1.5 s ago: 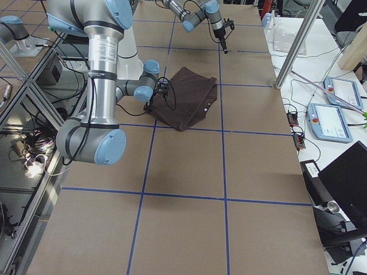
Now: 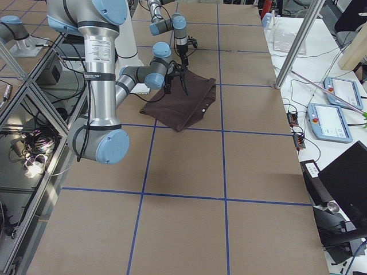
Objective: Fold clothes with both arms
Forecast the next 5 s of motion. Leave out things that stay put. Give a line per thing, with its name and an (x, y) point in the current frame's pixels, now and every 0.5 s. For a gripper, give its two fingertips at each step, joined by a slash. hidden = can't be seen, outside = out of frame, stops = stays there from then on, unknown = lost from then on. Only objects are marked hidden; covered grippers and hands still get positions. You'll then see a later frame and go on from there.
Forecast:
dark brown shirt: (182, 99) (182, 99) (182, 99) (182, 98) (193, 93) (205, 87) (209, 86) stops
robot's left gripper: (183, 65)/(186, 70) (182, 67)/(185, 72) (180, 71)/(180, 72) (184, 69)/(184, 69) (202, 62)/(203, 62) (227, 65)/(227, 66) (237, 71)/(238, 71) (240, 68)/(241, 72) (234, 59)/(235, 66) (221, 47)/(220, 54) (213, 41)/(211, 47)
robot's right gripper: (171, 80)/(169, 93) (172, 79)/(170, 92) (172, 80)/(170, 93) (172, 80)/(170, 93) (172, 80)/(170, 93) (175, 81)/(173, 94) (178, 80)/(176, 93) (180, 81)/(178, 94) (186, 85)/(186, 96) (191, 86)/(192, 96) (186, 87)/(187, 95)

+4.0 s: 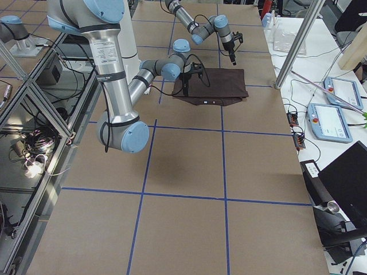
robot's left gripper: (234, 58)/(234, 65) (220, 46)/(219, 53) (213, 41)/(211, 47) (212, 41)/(211, 46) (212, 41)/(211, 47) (212, 41)/(211, 47) stops
robot's right gripper: (186, 85)/(186, 96) (191, 86)/(192, 95) (186, 87)/(187, 96) (182, 91)/(183, 99) (182, 92)/(183, 100) (182, 92)/(183, 100) (181, 94)/(182, 101) (182, 95)/(183, 102) (183, 99)/(184, 106) (184, 102)/(186, 110) (187, 91)/(189, 99)

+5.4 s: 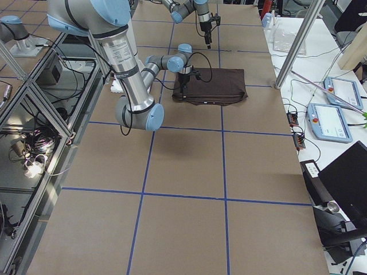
robot's left gripper: (210, 43)/(209, 49) (210, 43)/(209, 49) (210, 44)/(209, 49) (210, 44)/(209, 49) (210, 43)/(209, 49) (206, 45)/(207, 50) (188, 56)/(191, 61) (173, 64)/(176, 70) (172, 66)/(176, 71) (175, 65)/(178, 70) (175, 66)/(179, 71)
robot's right gripper: (182, 93)/(184, 100) (182, 94)/(184, 101) (182, 95)/(184, 103) (185, 100)/(187, 108) (191, 97)/(192, 106) (195, 83)/(197, 93) (194, 75)/(195, 86) stops

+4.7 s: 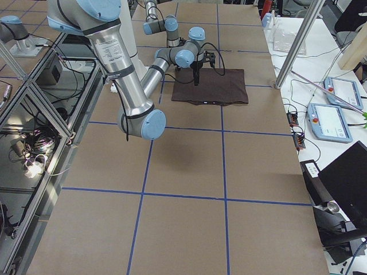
robot's right gripper: (195, 74)/(196, 85) (195, 74)/(196, 85) (195, 74)/(196, 85) (195, 74)/(196, 85) (195, 74)/(195, 85) (191, 76)/(186, 86) (182, 84)/(175, 93) (180, 90)/(172, 98) (180, 92)/(173, 100) stops

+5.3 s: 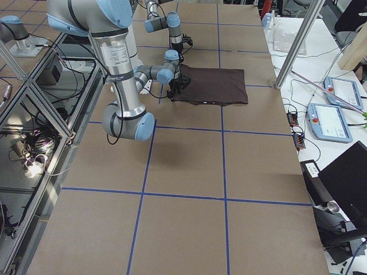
dark brown shirt: (210, 87) (210, 86) (210, 86) (209, 85) (205, 84) (201, 82) (202, 82) (205, 81) (208, 81) (212, 82) (216, 83)
robot's left gripper: (180, 67)/(181, 67) (181, 66)/(181, 67) (181, 66)/(181, 67) (181, 66)/(181, 66) (179, 61)/(179, 61) (167, 58)/(167, 59) (168, 55)/(168, 55) (187, 51)/(187, 51) (201, 56)/(201, 56) (215, 62)/(215, 62) (234, 54)/(236, 58)
robot's right gripper: (179, 94)/(173, 101) (179, 94)/(174, 99) (179, 92)/(177, 95) (179, 93)/(179, 93) (178, 88)/(177, 89) (169, 83)/(169, 84) (178, 81)/(177, 81) (196, 76)/(195, 77) (207, 78)/(207, 78) (220, 83)/(219, 83) (241, 87)/(238, 93)

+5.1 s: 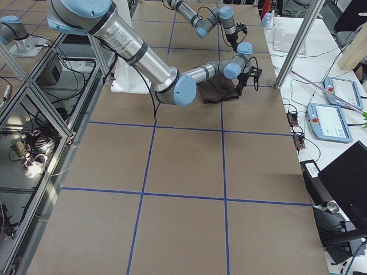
robot's left gripper: (235, 52)/(238, 57) (232, 44)/(234, 49) (226, 21)/(224, 27) (220, 0)/(215, 7) outside/(212, 6) outside/(207, 2) outside stops
robot's right gripper: (244, 87)/(240, 95) (253, 94)/(250, 105) (245, 121)/(247, 135) (222, 152)/(225, 170) (211, 155)/(212, 173) (208, 156)/(209, 174) (207, 163)/(207, 182) (207, 174)/(207, 195) stops

